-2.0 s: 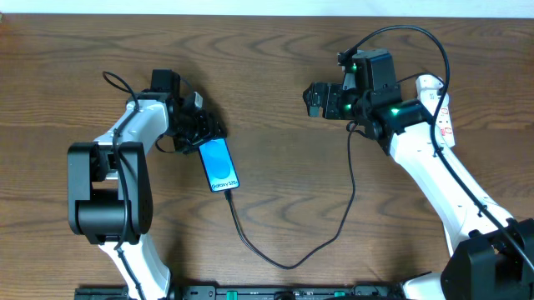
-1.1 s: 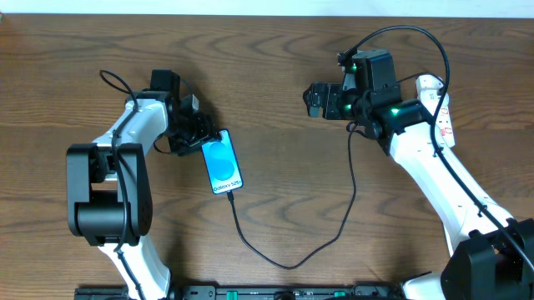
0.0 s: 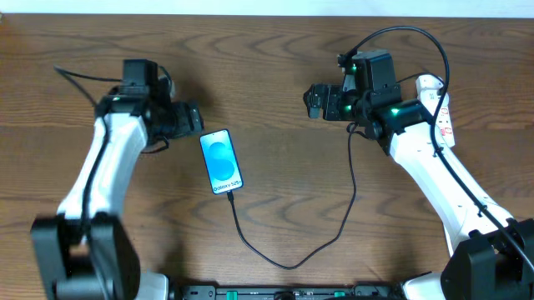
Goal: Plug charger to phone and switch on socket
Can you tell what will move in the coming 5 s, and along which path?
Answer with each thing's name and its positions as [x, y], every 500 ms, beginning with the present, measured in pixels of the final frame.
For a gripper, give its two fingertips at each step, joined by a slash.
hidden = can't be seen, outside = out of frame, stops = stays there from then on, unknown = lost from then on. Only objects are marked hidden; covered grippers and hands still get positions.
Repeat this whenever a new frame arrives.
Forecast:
robot's left gripper: [167, 128]/[201, 119] [167, 111]/[206, 107] stops
robot's right gripper: [307, 95]/[344, 97] [308, 100]/[346, 102] [312, 111]/[350, 111] [372, 105]/[408, 113] [426, 98]/[463, 109] [457, 89]/[497, 99] [449, 87]/[484, 96] [431, 92]/[463, 97] [423, 93]/[454, 98] [423, 92]/[454, 97] [421, 99]/[451, 104]

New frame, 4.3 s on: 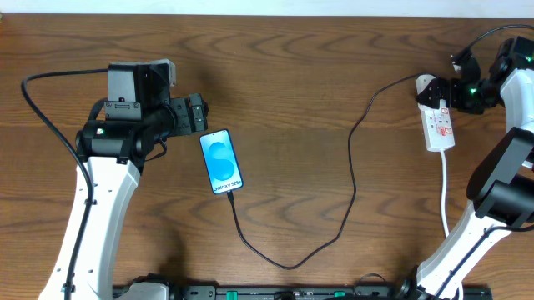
robot's right gripper: [423, 92]/[455, 97] [421, 98]/[451, 104] [420, 99]/[450, 104] [420, 97]/[448, 103] [415, 99]/[442, 106] [416, 99]/[444, 107] [426, 96]/[458, 105] [423, 93]/[453, 103] stops

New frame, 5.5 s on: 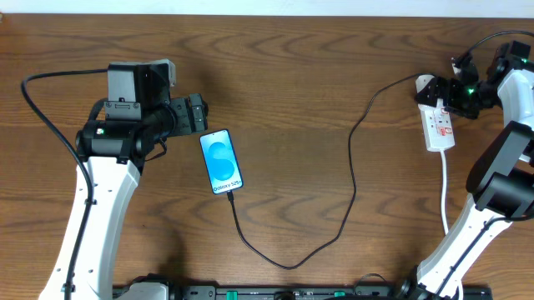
robot's left gripper: [167, 111]/[206, 107] [167, 111]/[206, 107] [167, 111]/[206, 107] [167, 111]/[206, 107] [167, 111]/[206, 107] [167, 111]/[206, 107] [167, 111]/[206, 107] [167, 111]/[206, 107] [162, 112]/[203, 109] [164, 119]/[204, 121] [157, 129]/[199, 137]
robot's right gripper: [420, 92]/[449, 102] [419, 93]/[447, 103] [421, 94]/[448, 106] [448, 97]/[480, 113] [473, 84]/[515, 99] [477, 83]/[520, 99] stops

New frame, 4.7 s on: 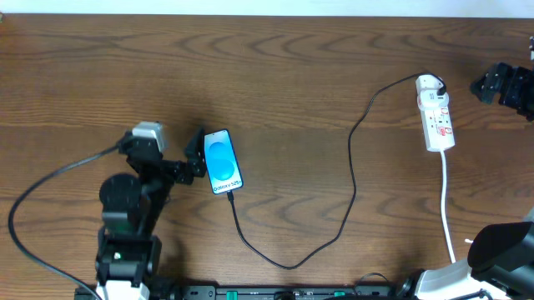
robot's left gripper: [161, 124]/[202, 129] [153, 135]/[197, 145] [145, 145]/[190, 155] [149, 154]/[193, 163] [141, 162]/[185, 167] [131, 170]/[174, 169] [134, 171]/[176, 169] [138, 170]/[179, 169] stops

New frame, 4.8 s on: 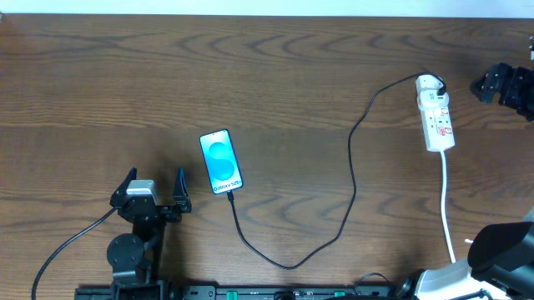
robot's right gripper: [477, 83]/[520, 99] [477, 83]/[520, 99] [480, 77]/[525, 92] [453, 57]/[501, 61] [399, 104]/[446, 93] [385, 156]/[433, 144] [382, 164]/[429, 154] [389, 169]/[437, 166] stops

